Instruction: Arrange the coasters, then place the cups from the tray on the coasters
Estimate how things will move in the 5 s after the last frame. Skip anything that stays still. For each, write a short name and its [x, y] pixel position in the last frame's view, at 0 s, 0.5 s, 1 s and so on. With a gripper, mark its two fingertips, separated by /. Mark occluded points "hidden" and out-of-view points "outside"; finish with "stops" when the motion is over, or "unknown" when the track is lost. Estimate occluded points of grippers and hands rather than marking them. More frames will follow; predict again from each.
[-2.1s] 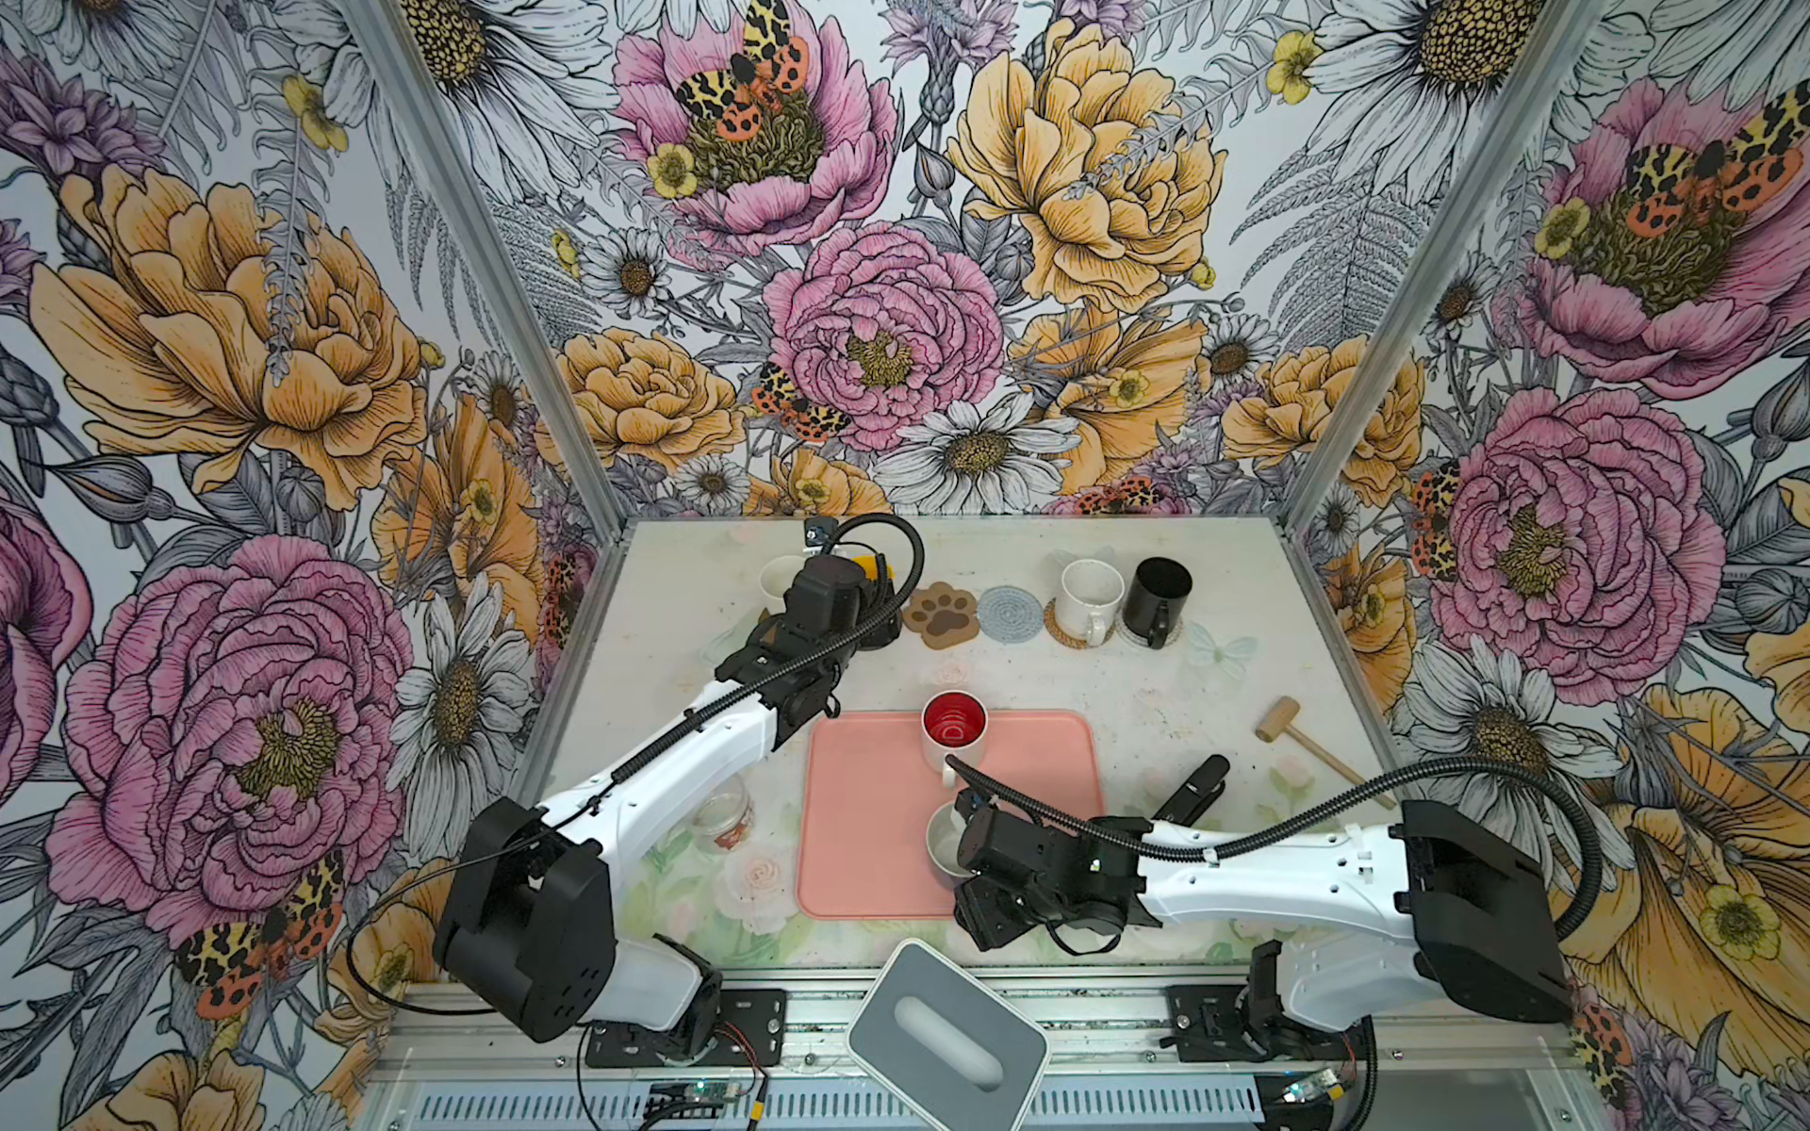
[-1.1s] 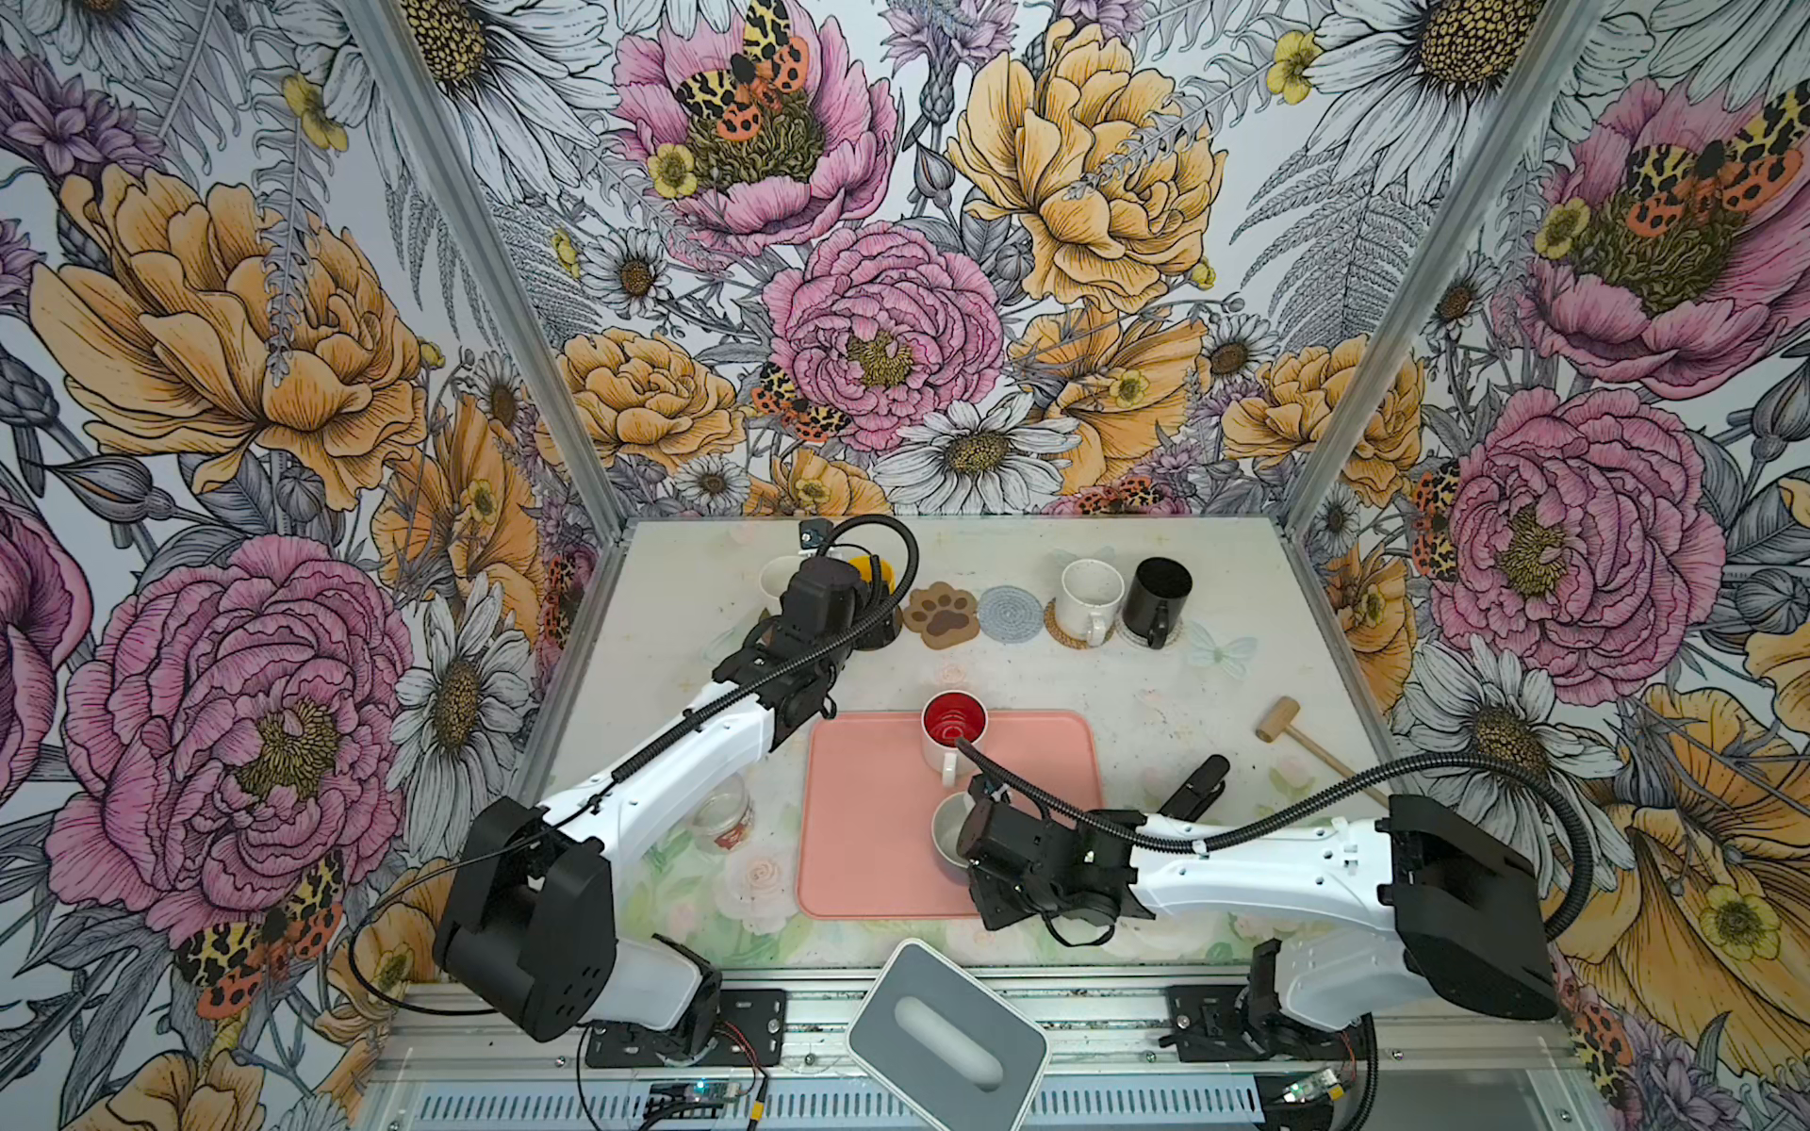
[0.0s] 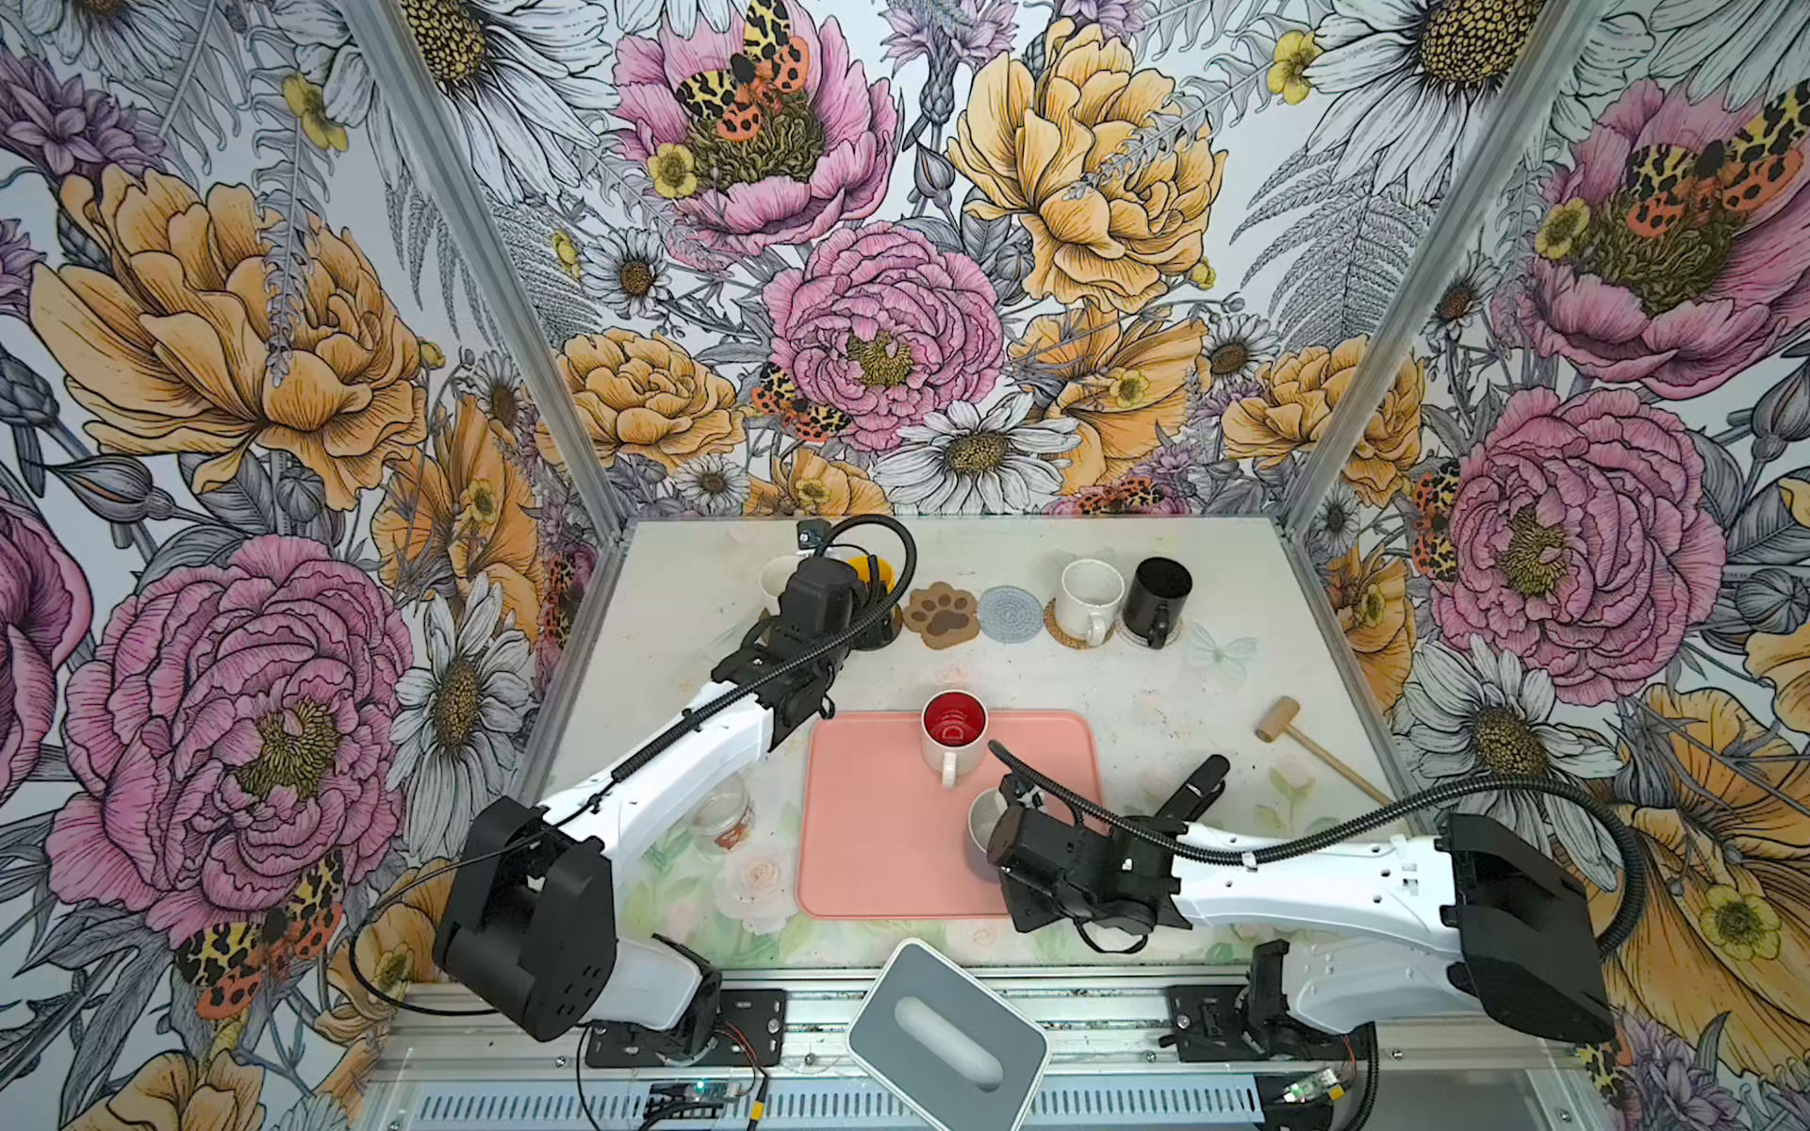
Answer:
lavender-gray mug: [995, 831] [1021, 820] [1035, 756] [1049, 693] [1042, 638] [1020, 589] stops
right gripper: [1004, 865]/[1013, 851] [1027, 857]/[1035, 843] [1035, 794]/[1046, 783] [1043, 732]/[1056, 722] [1033, 677]/[1047, 670] [1011, 628]/[1025, 622] stops

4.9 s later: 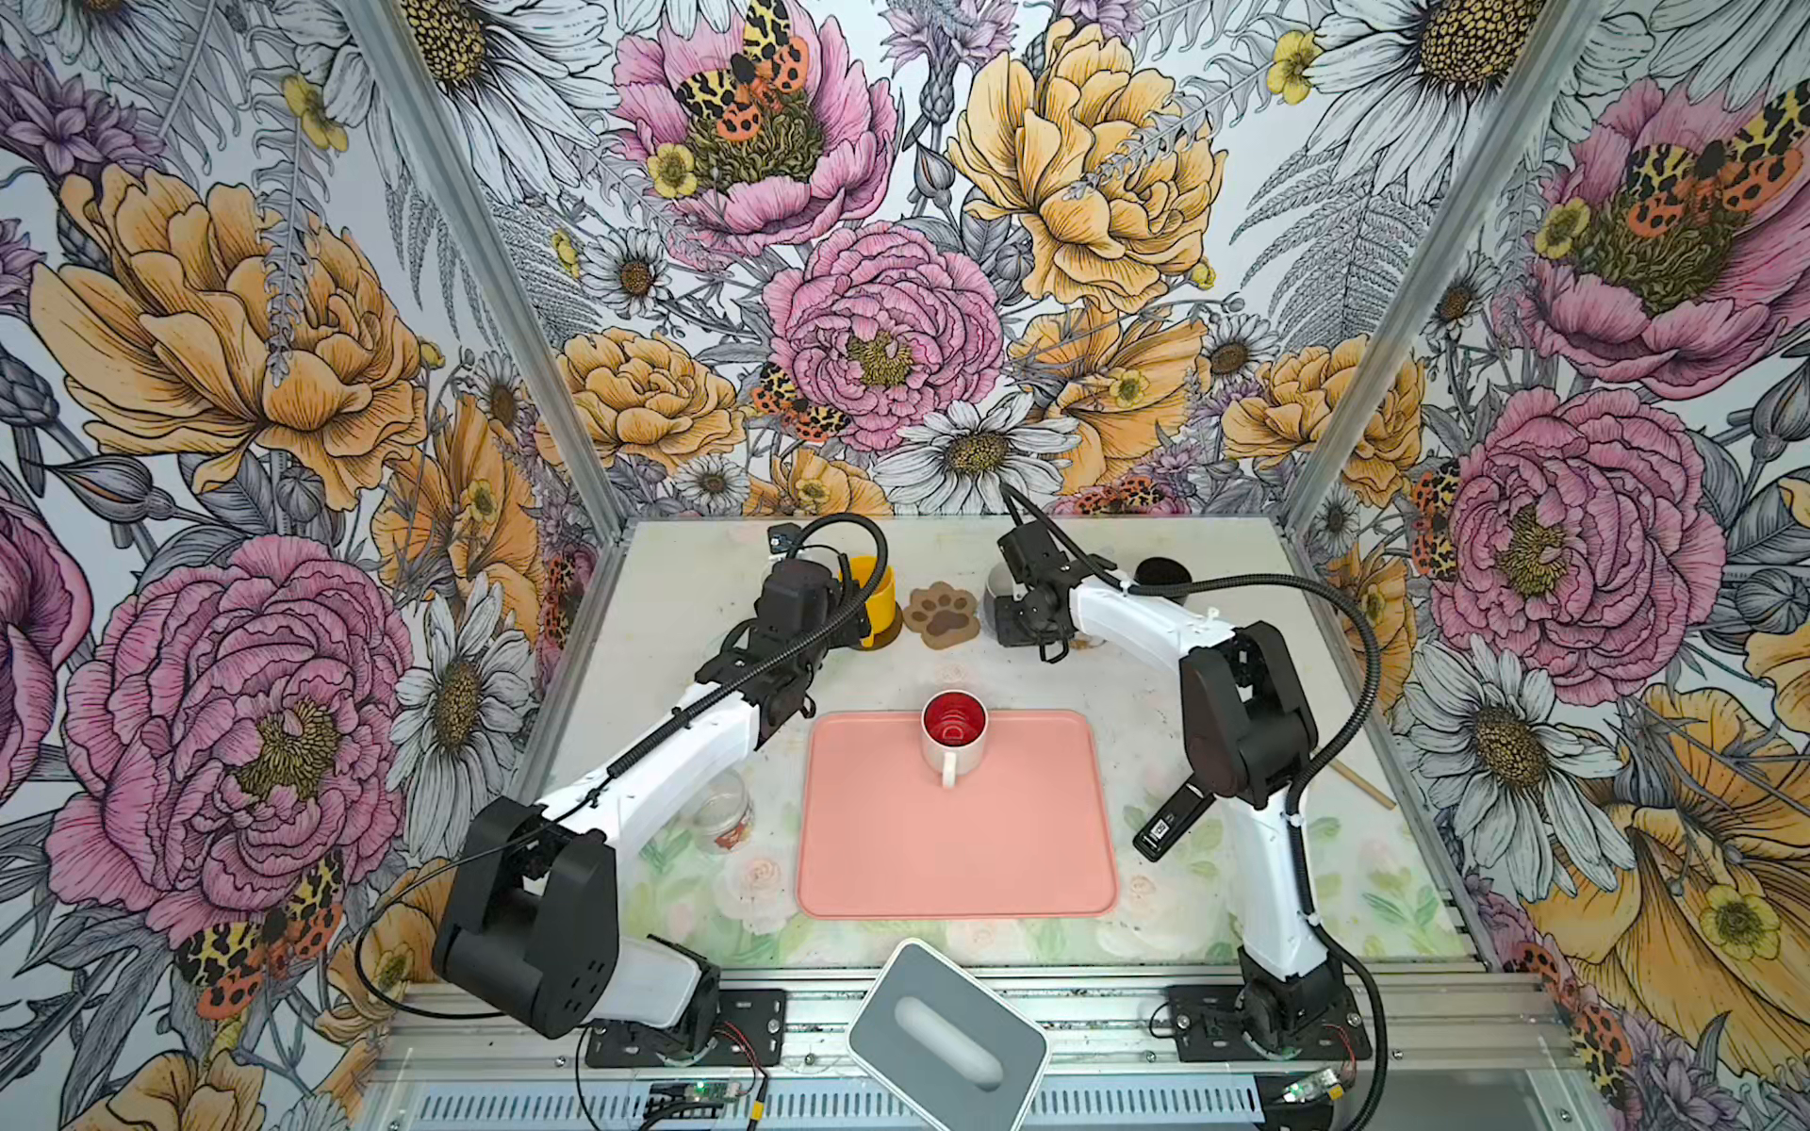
left gripper: [820, 614]/[863, 619] [818, 614]/[860, 619] [817, 614]/[860, 619] [817, 616]/[860, 621] [814, 618]/[856, 624] [835, 636]/[877, 644] [875, 664]/[915, 675] [908, 713]/[945, 727] [939, 749]/[973, 758] stops
right gripper: [1004, 622]/[1018, 616] [1004, 622]/[1018, 616] [1002, 624]/[1018, 614] [1003, 627]/[1018, 607] [1013, 611]/[1024, 577] [1031, 613]/[1042, 574] [1052, 632]/[1067, 592] [1066, 647]/[1086, 605] [1075, 647]/[1095, 602] stops

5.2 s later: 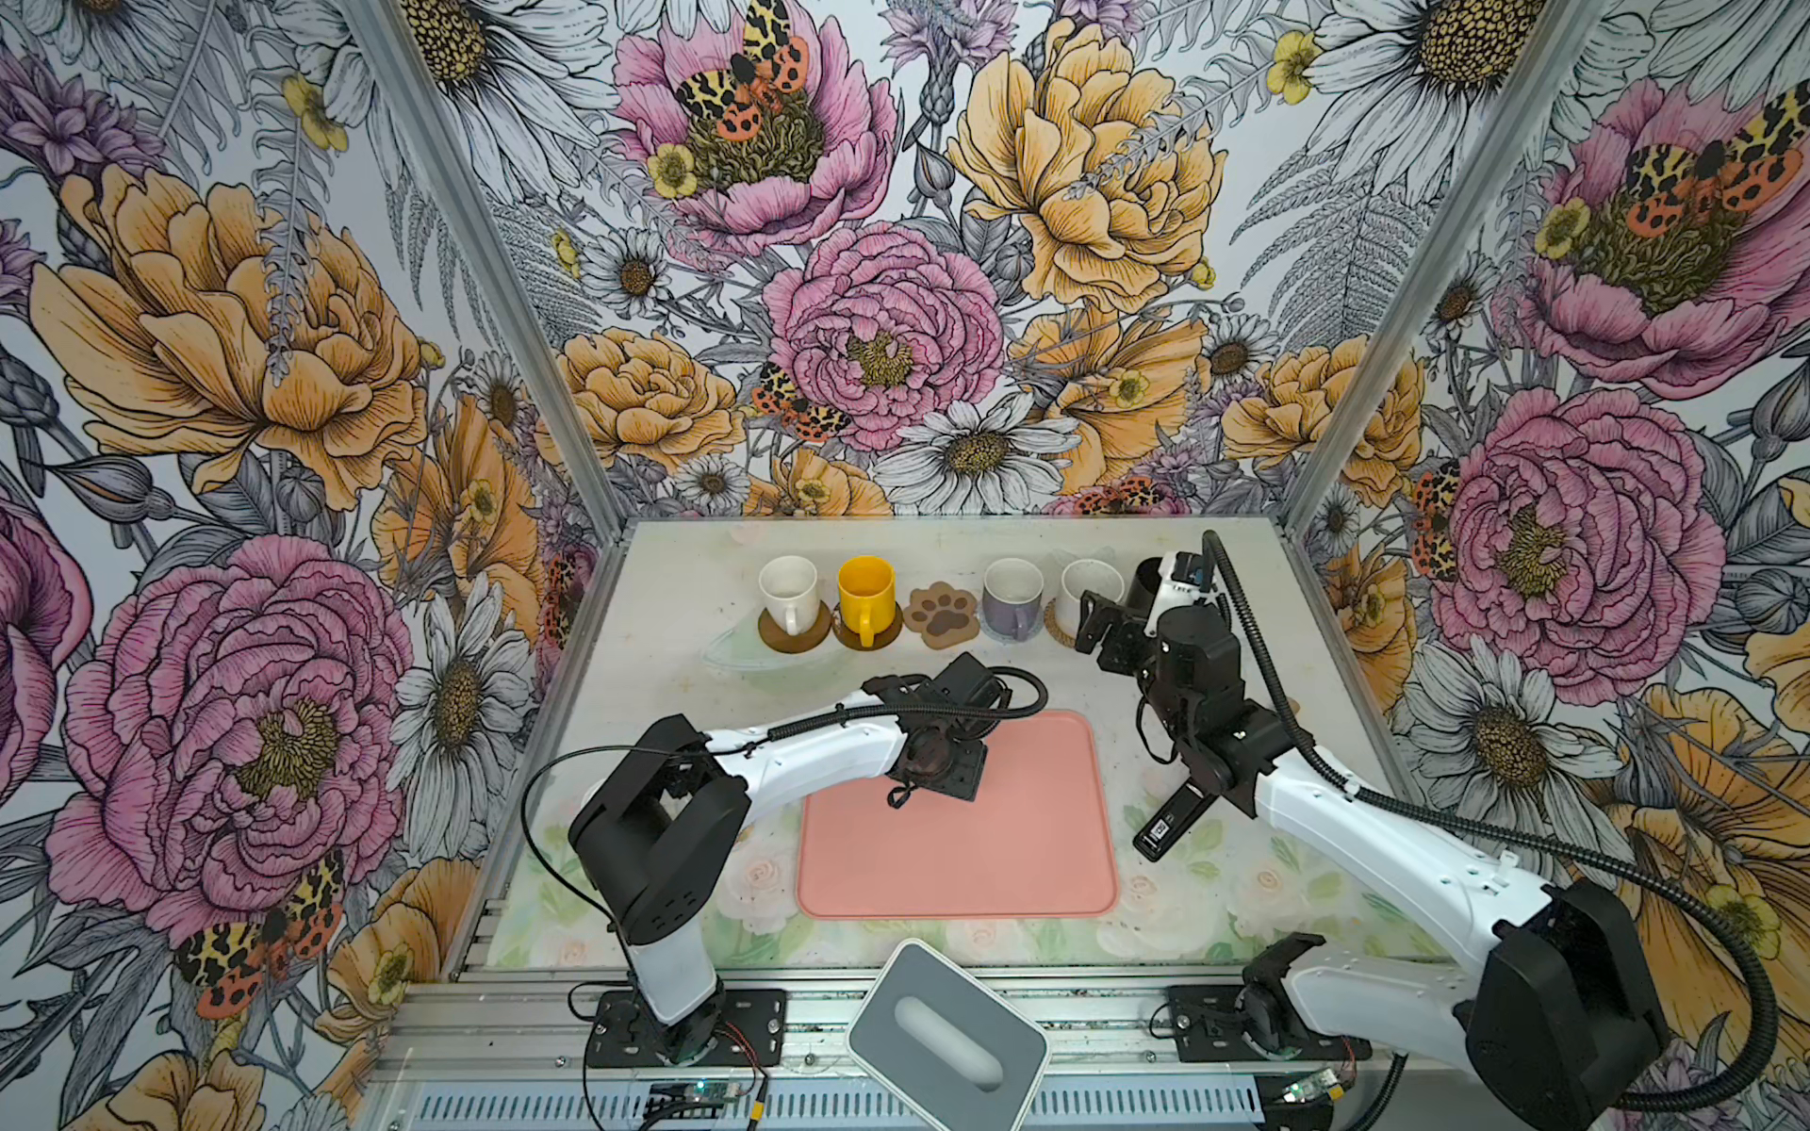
left gripper: [942, 761]/[970, 769] [942, 761]/[964, 766] [944, 763]/[961, 766] [945, 763]/[959, 766] [945, 763]/[959, 766] [945, 763]/[959, 766] [944, 761]/[958, 764] [942, 756]/[956, 759] [937, 748]/[952, 751] [935, 725]/[949, 728] [940, 680]/[954, 683]

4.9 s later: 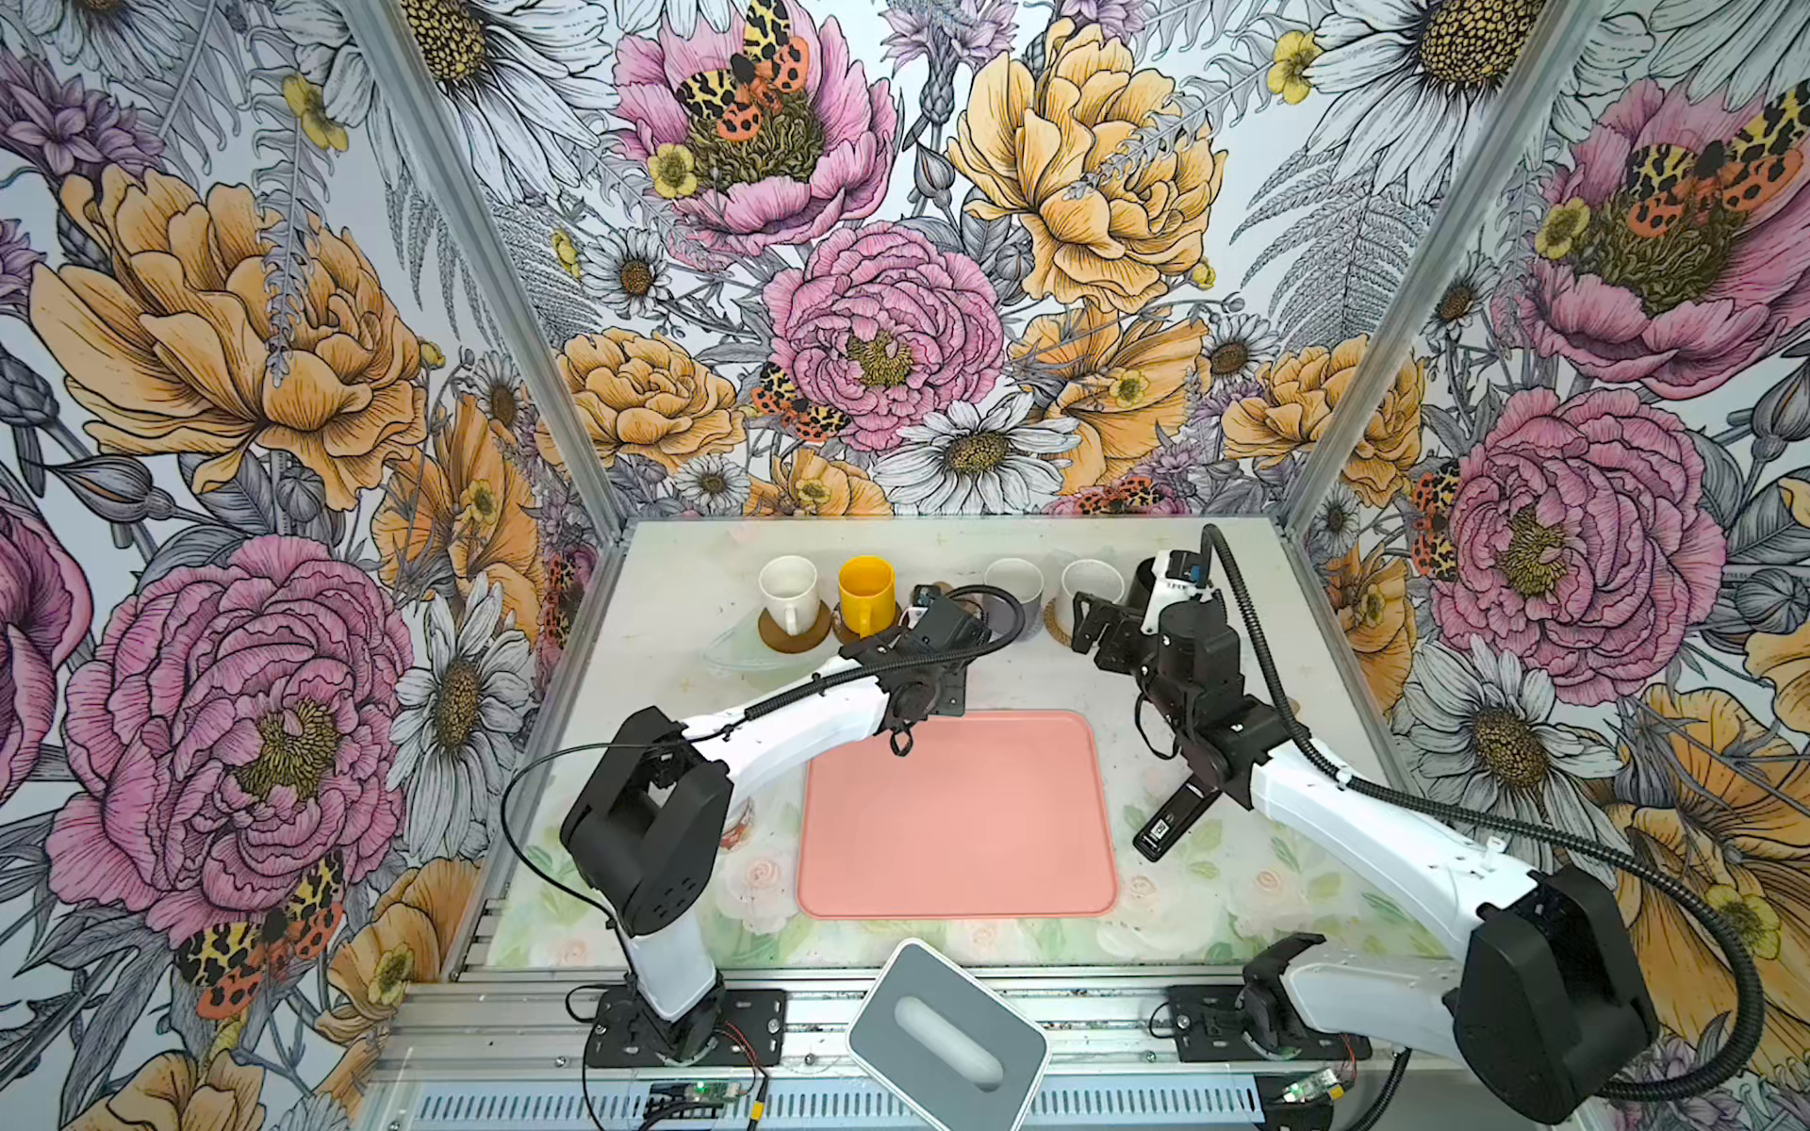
left gripper: [939, 684]/[953, 687] [944, 658]/[958, 661] [942, 639]/[956, 642] [942, 628]/[956, 631] stops

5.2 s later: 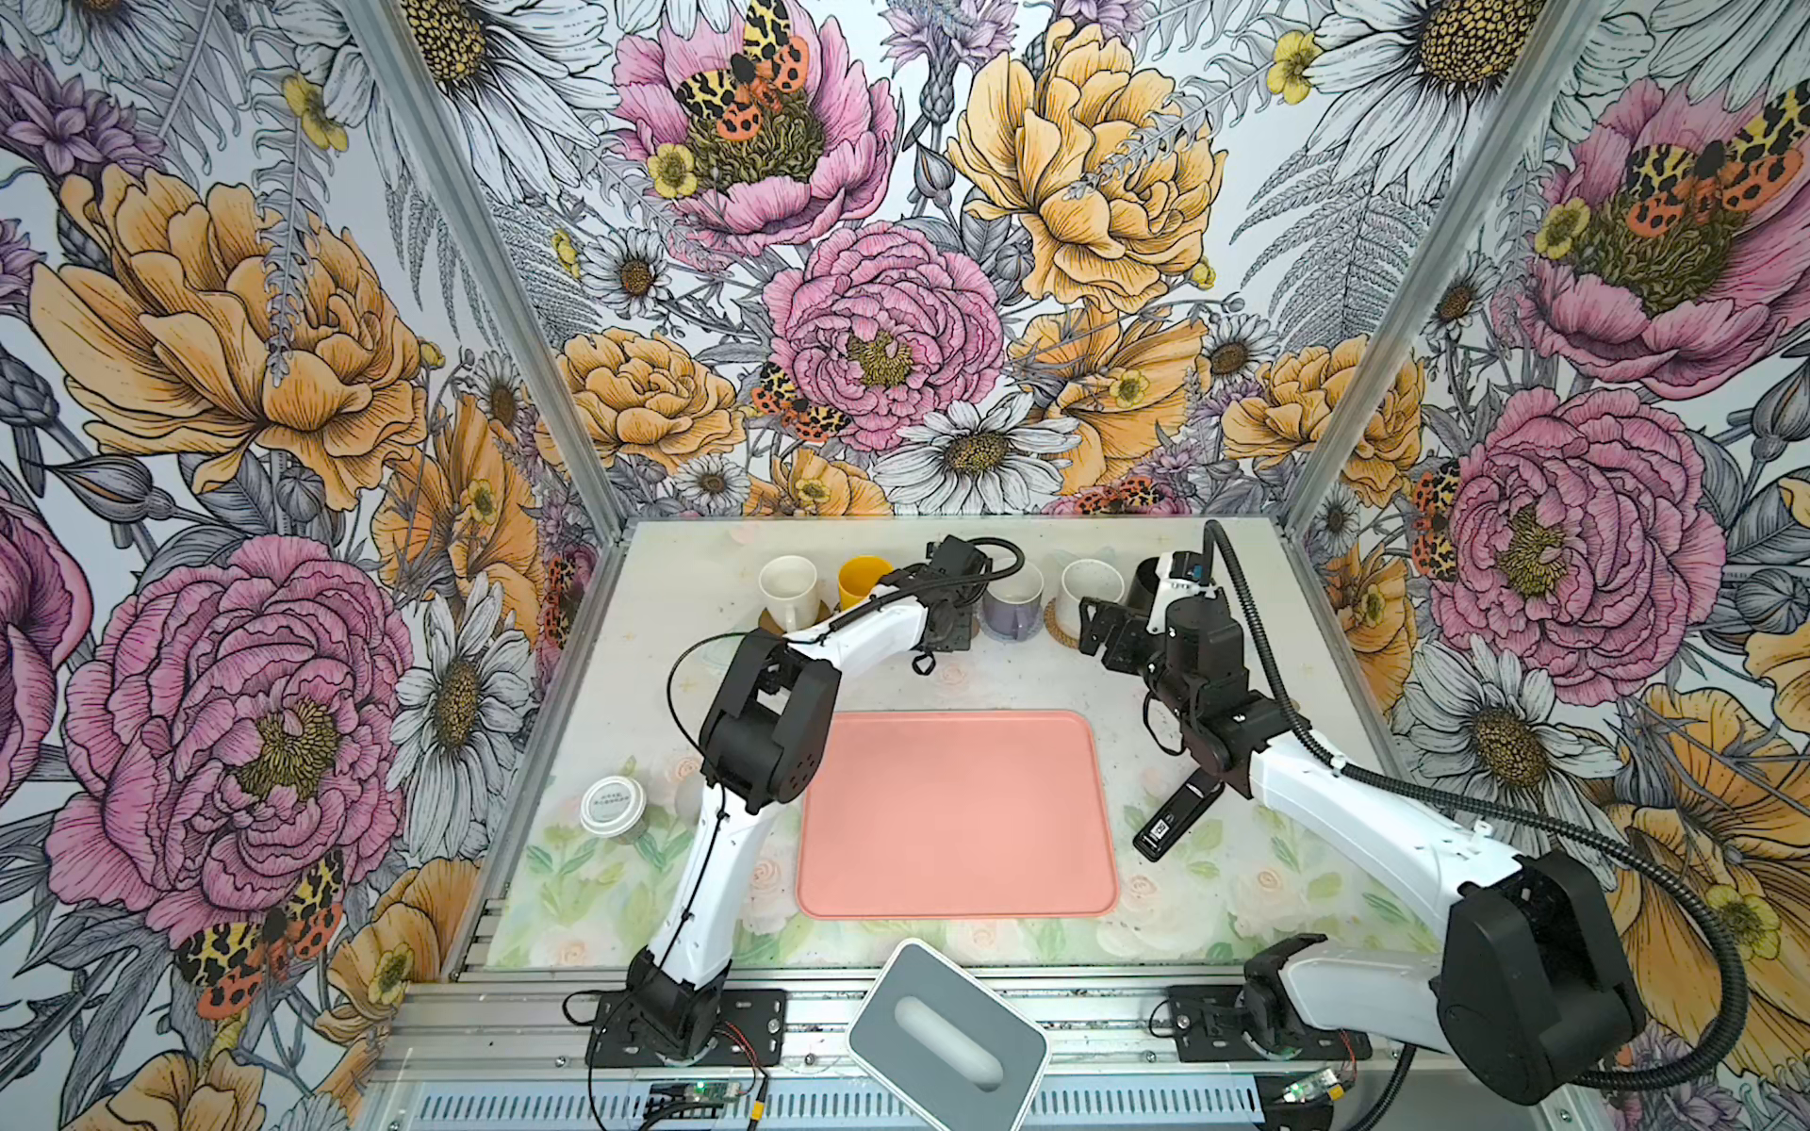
left gripper: [947, 625]/[961, 628] [944, 621]/[965, 624] [940, 619]/[969, 622] [938, 613]/[971, 617] [938, 602]/[975, 607] [932, 604]/[970, 611] [905, 616]/[946, 625] [809, 659]/[851, 667] [766, 672]/[815, 679] [724, 685]/[778, 691] [704, 690]/[763, 696]
right gripper: [1083, 647]/[1100, 602] [1083, 647]/[1100, 602] [1083, 647]/[1100, 602] [1084, 647]/[1101, 602] [1086, 647]/[1103, 602] [1095, 649]/[1113, 605] [1105, 652]/[1126, 609] [1117, 659]/[1142, 616] [1142, 681]/[1164, 638] [1167, 704]/[1185, 659] [1176, 711]/[1193, 666]

